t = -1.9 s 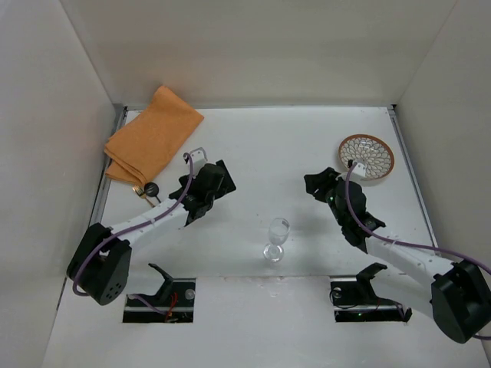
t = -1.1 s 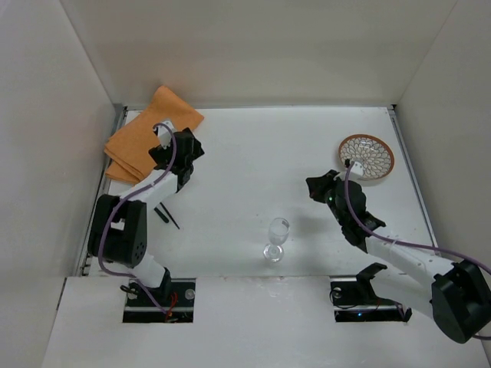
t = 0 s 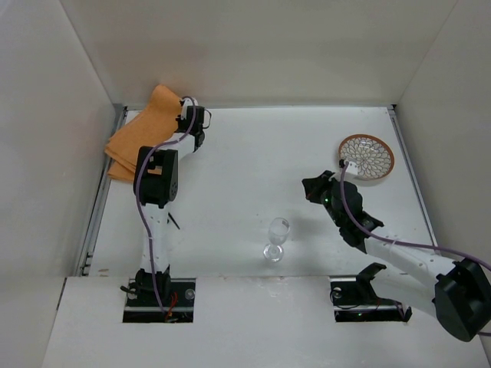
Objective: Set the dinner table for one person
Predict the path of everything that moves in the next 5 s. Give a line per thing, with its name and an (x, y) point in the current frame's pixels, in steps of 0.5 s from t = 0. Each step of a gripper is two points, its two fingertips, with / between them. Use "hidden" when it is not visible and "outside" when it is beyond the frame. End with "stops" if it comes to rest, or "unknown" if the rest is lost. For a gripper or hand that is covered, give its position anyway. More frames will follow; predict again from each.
orange cloth placemat: (150, 137) (181, 132) (209, 132) (217, 133) (219, 133) (222, 135) (223, 136) (224, 136) (228, 139) (255, 144) (270, 150)
robot's left gripper: (183, 136)/(186, 135) (215, 127)/(218, 127) (243, 133)/(253, 133) (186, 130)/(197, 122) (205, 167)/(208, 165) (204, 171)/(214, 162) (181, 167)/(188, 156) (185, 156)/(188, 151) (202, 139)/(204, 137) (293, 130)/(296, 131) (301, 141)/(311, 145)
robot's right gripper: (303, 179)/(303, 179) (305, 179)/(305, 179) (305, 181)/(305, 181) (303, 182)/(303, 182) (300, 181)/(303, 182) (298, 181)/(305, 182) (297, 181)/(305, 183) (296, 181)/(305, 183) (296, 181)/(305, 183) (302, 176)/(310, 179) (324, 172)/(331, 176)

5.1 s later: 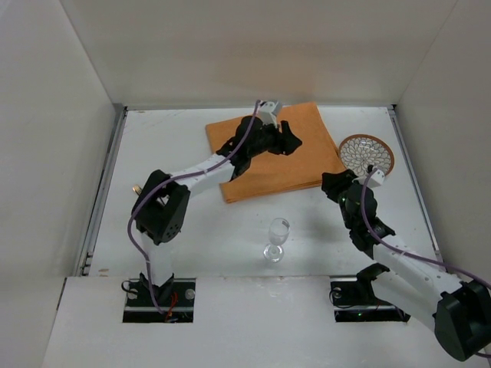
patterned plate with brown rim: (367, 156) (367, 156) (367, 156) (367, 156) (367, 156) (367, 156) (367, 156) (367, 156) (367, 156) (367, 156) (338, 127)
robot's left gripper: (289, 139)/(301, 142) (216, 181)/(227, 178) (219, 188)/(222, 187) (208, 174)/(210, 173) (197, 179)/(201, 175) (193, 177)/(202, 171) (207, 188)/(218, 184) (211, 186)/(222, 182) (209, 186)/(220, 182) (197, 183)/(207, 178) (198, 184)/(208, 179)
robot's right gripper: (324, 173)/(330, 177) (322, 177)/(325, 179) (314, 180)/(318, 182) (314, 178)/(319, 181) (311, 177)/(321, 182) (320, 175)/(320, 175) (372, 168)/(381, 183) (382, 172)/(386, 184) (375, 171)/(377, 178) (373, 175)/(373, 175) (355, 149)/(355, 149)

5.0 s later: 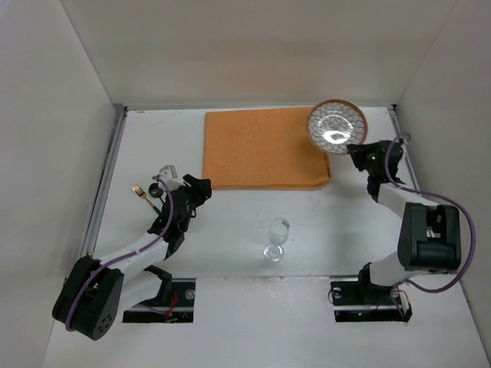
patterned plate with brown rim: (338, 127) (279, 130) (265, 140) (261, 143) stops
clear stemmed glass: (277, 238) (277, 238) (277, 238) (277, 238) (277, 238) (277, 238) (277, 238) (277, 236) (277, 220) (282, 145) (301, 118)
robot's left gripper: (198, 185)/(208, 180) (200, 188)/(210, 183) (200, 188)/(210, 183) (200, 189)/(211, 184) (202, 189)/(212, 184) (207, 190)/(217, 186) stops
robot's right gripper: (348, 146)/(348, 146) (288, 142)/(288, 142) (281, 151)/(281, 151) (276, 147)/(283, 156) (305, 155)/(308, 157) (296, 186)/(300, 185) (285, 218)/(295, 211) (281, 224)/(287, 219) (285, 209)/(287, 208) (301, 100)/(303, 99) (320, 97)/(322, 97)

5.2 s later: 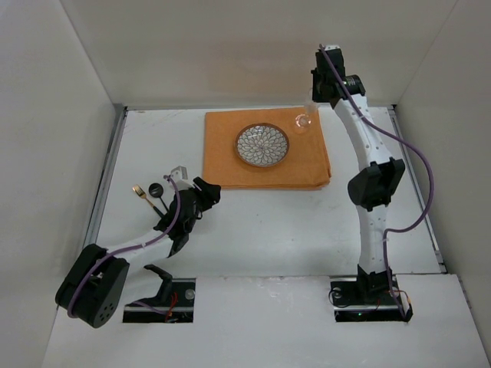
black spoon: (164, 205) (164, 205) (164, 205) (164, 205) (164, 205) (164, 205) (164, 205) (164, 205) (165, 205) (167, 203) (184, 192)
robot's left gripper: (209, 190)/(218, 186) (209, 192)/(219, 187) (208, 192)/(218, 187) (208, 192)/(218, 187) (208, 192)/(218, 187) (210, 187)/(214, 186) (175, 192)/(182, 188) (161, 204)/(168, 200) (162, 202)/(167, 199) (164, 202)/(168, 199) (167, 199)/(169, 197)
robot's right gripper: (321, 97)/(322, 97) (317, 101)/(318, 101) (313, 93)/(321, 93) (313, 88)/(322, 88) (328, 63)/(337, 64) (305, 160)/(305, 160) (296, 189)/(298, 189) (290, 191)/(293, 190) (288, 192)/(292, 192) (289, 191)/(292, 191) (295, 184)/(301, 185)

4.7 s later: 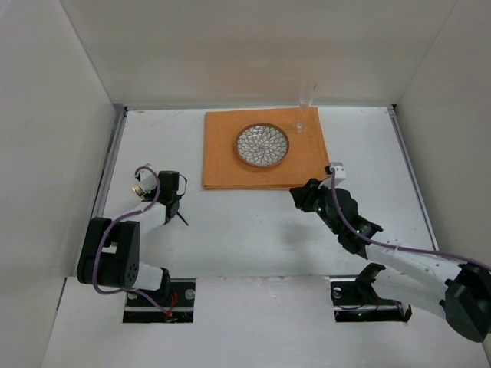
black spoon: (168, 202) (195, 184) (258, 152) (295, 143) (301, 149) (301, 153) stops
robot's left gripper: (165, 201)/(167, 199) (183, 182)/(185, 181) (264, 138)/(266, 137) (296, 140)/(298, 139) (300, 146)/(302, 146) (299, 152)/(301, 151) (299, 152)/(303, 151) (300, 148)/(309, 147) (199, 171)/(211, 165) (149, 218)/(158, 209) (155, 212)/(160, 206)
robot's right gripper: (291, 188)/(296, 188) (295, 183)/(305, 184) (328, 178)/(338, 183) (333, 182)/(333, 182) (329, 179)/(335, 183) (327, 179)/(334, 183) (325, 179)/(332, 183) (326, 179)/(333, 183) (316, 188)/(319, 189) (314, 185)/(318, 186) (306, 188)/(310, 190)

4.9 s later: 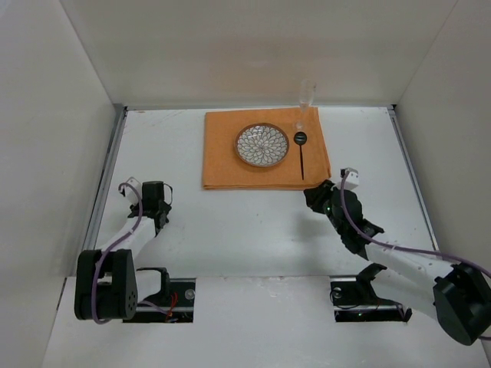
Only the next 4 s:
gold fork with dark handle: (150, 203) (153, 200) (168, 192) (199, 168) (220, 154) stops
robot's left gripper: (155, 214)/(161, 208) (157, 209)/(159, 206) (172, 198)/(175, 195) (211, 161)/(215, 160) (221, 158)/(224, 158) (222, 162)/(225, 162) (219, 162)/(228, 161) (201, 162)/(228, 156) (174, 216)/(199, 203)
robot's right gripper: (305, 190)/(309, 191) (312, 182)/(317, 183) (313, 181)/(318, 183) (313, 182)/(318, 184) (313, 182)/(319, 184) (311, 184)/(317, 186) (309, 183)/(320, 186) (312, 184)/(316, 185) (301, 193)/(306, 194)

